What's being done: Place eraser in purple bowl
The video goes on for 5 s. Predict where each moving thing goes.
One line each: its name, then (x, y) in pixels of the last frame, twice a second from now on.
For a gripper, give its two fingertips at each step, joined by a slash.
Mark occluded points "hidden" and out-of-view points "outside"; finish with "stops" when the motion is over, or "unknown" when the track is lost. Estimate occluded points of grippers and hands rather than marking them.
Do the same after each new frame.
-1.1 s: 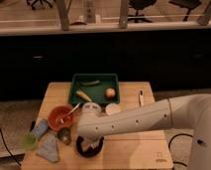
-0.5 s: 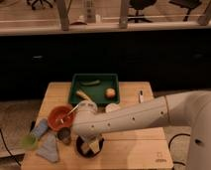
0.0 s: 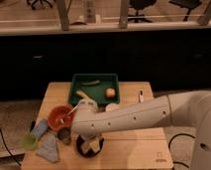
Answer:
robot's right gripper: (94, 149)/(81, 128) (96, 148)/(82, 127) (97, 146)/(82, 126) (98, 144)/(83, 124) stops

